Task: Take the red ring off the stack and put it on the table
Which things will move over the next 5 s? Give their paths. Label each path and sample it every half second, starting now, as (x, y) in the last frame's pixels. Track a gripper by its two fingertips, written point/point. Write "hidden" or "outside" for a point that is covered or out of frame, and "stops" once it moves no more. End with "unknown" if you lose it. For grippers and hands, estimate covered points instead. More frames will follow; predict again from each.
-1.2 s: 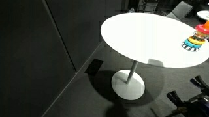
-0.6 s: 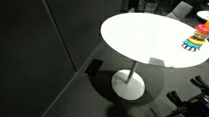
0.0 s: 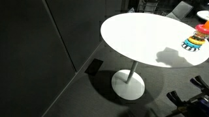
black robot gripper: outside outside (201, 14)/(208, 17) (201, 15)/(208, 17) (202, 16)/(208, 19) (202, 20)/(208, 24) (201, 24)/(208, 28) (200, 26)/(208, 30) (200, 28)/(208, 32) stops

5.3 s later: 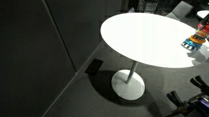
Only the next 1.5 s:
red ring: (205, 28) (206, 27) (207, 17) (183, 26)
black robot gripper: (200, 29)/(208, 32) (202, 28)/(208, 31) (205, 19)/(208, 21) outside

